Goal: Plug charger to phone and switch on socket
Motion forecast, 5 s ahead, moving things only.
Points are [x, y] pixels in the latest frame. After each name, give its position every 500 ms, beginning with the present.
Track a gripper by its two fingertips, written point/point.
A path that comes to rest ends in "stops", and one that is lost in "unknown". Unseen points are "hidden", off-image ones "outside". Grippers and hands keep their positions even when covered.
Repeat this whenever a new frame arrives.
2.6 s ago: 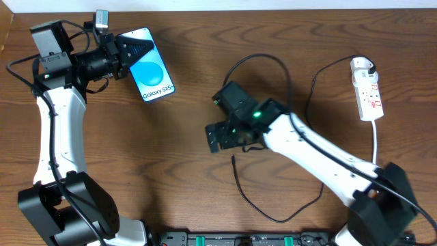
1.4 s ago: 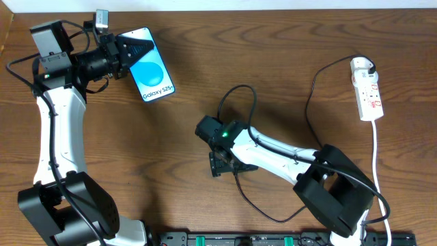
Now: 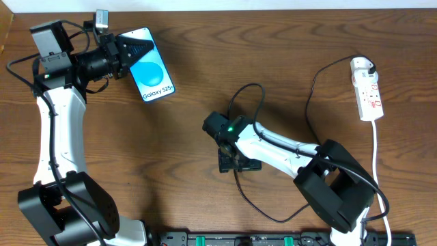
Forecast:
Galaxy phone with blue screen: [146, 64] [146, 64] [146, 64] [146, 64] [146, 64] [141, 55] [134, 42] [131, 33] [142, 34] [150, 35] [149, 36]
black charger cable: [302, 147] [302, 147] [302, 147] [302, 146] [302, 142] [293, 132] [281, 120] [271, 111] stops
robot's left gripper: [151, 45]/[152, 44] [151, 45]/[152, 44] [151, 45]/[152, 44] [151, 45]/[152, 44] [151, 45]/[152, 44] [140, 40]/[140, 39] [128, 20]/[128, 19] [134, 10]/[134, 9] [141, 10]/[141, 9] [153, 12]/[153, 11] [151, 12]/[151, 11]
robot's right gripper: [228, 168]/[250, 167] [235, 169]/[243, 169] [233, 168]/[244, 167] [238, 166]/[240, 166] [241, 159]/[241, 159] [201, 129]/[201, 129] [184, 102]/[184, 102] [180, 104]/[180, 104] stops

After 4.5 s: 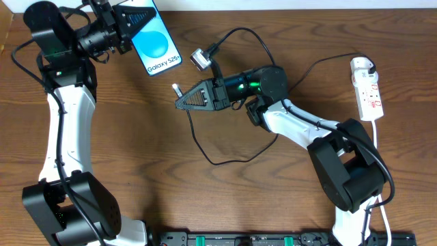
black charger cable: [267, 111] [268, 112] [268, 112] [269, 113] [272, 117] [278, 124] [289, 130] [305, 133] stops
robot's right gripper: [178, 105]/[178, 105] [181, 105]/[181, 106] [181, 105]/[180, 105] [180, 104]/[180, 104] [180, 104]/[180, 104] [184, 113]/[185, 114] [238, 126]/[238, 126] [265, 116]/[282, 120] [246, 121]/[266, 126] [247, 122]/[266, 128] [252, 126]/[260, 129]

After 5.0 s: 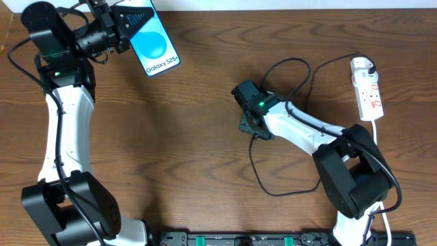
Galaxy phone with blue screen: [149, 36] [149, 36] [149, 37] [149, 36] [148, 30] [156, 33] [163, 36] [163, 37] [167, 36] stops
black charger cable: [303, 133] [293, 126] [283, 119] [277, 115] [274, 111] stops
robot's left gripper: [151, 12]/[151, 11] [151, 12]/[151, 11] [151, 12]/[151, 11] [151, 11]/[151, 11] [145, 4]/[145, 4] [154, 12]/[154, 11] [164, 12]/[165, 12] [165, 14]/[165, 14] [169, 14]/[169, 13] stops
robot's right gripper: [251, 126]/[261, 129] [234, 123]/[234, 123] [199, 107]/[199, 107] [190, 106]/[190, 106] [187, 96]/[187, 96] [191, 86]/[191, 86] stops

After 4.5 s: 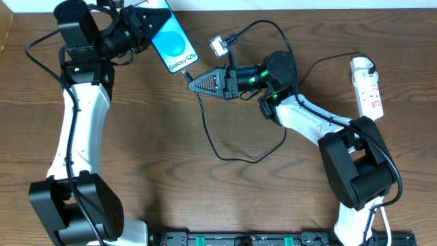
Galaxy phone with blue screen: [167, 36] [167, 36] [167, 36] [166, 37] [165, 36] [168, 37] [174, 39] [147, 41] [157, 53] [193, 74] [223, 96]
black charger cable: [273, 108] [273, 108] [273, 108] [273, 108] [273, 107] [272, 107] [273, 109] [264, 106] [266, 112] [275, 126] [289, 136]
robot's left gripper: [168, 13]/[168, 12] [168, 13]/[168, 13] [169, 14]/[169, 13] [169, 14]/[169, 14] [167, 14]/[168, 13] [171, 14]/[171, 14] [177, 18]/[177, 17] [149, 20]/[149, 20] [152, 30]/[152, 29] [198, 58]/[199, 58] [228, 82]/[228, 82]
robot's right gripper: [190, 86]/[190, 86] [190, 86]/[190, 86] [191, 86]/[191, 86] [191, 86]/[191, 86] [190, 83]/[190, 83] [189, 83]/[189, 83] [189, 75]/[188, 76] [214, 64]/[218, 73] [242, 88]/[267, 97] [299, 81]/[335, 91] [301, 82]/[339, 92]

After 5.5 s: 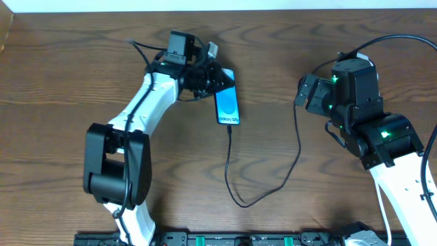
Galaxy phone with blue screen: [226, 96] [238, 104] [244, 113] [243, 116] [243, 120] [242, 120] [240, 120] [238, 119] [237, 119] [233, 120] [232, 120]
black charger cable: [291, 137] [297, 142] [301, 145] stops
robot's left gripper: [234, 85]/[234, 84] [246, 93]/[247, 93] [250, 103]/[251, 103] [249, 108]/[250, 107] [248, 110]/[249, 110] [247, 111]/[252, 109] [245, 110]/[258, 106] [243, 110]/[264, 102] [242, 110]/[264, 102] [237, 111]/[259, 103] [233, 111]/[256, 104]

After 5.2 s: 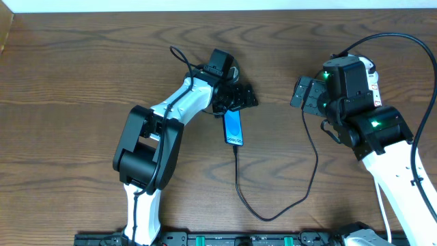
robot's left gripper: [233, 111]/[256, 104] [231, 113]/[254, 105] [225, 115]/[250, 107] [223, 116]/[247, 108] [220, 116]/[245, 109] [180, 106]/[209, 100] [161, 103]/[193, 96] stops
robot's right gripper: [297, 86]/[334, 96] [297, 86]/[334, 96] [297, 88]/[334, 98] [297, 88]/[334, 98] [297, 88]/[334, 98] [297, 88]/[334, 98] [298, 90]/[335, 100] [297, 91]/[334, 100] [388, 56]/[427, 75] [409, 46]/outside [383, 67]/[410, 83]

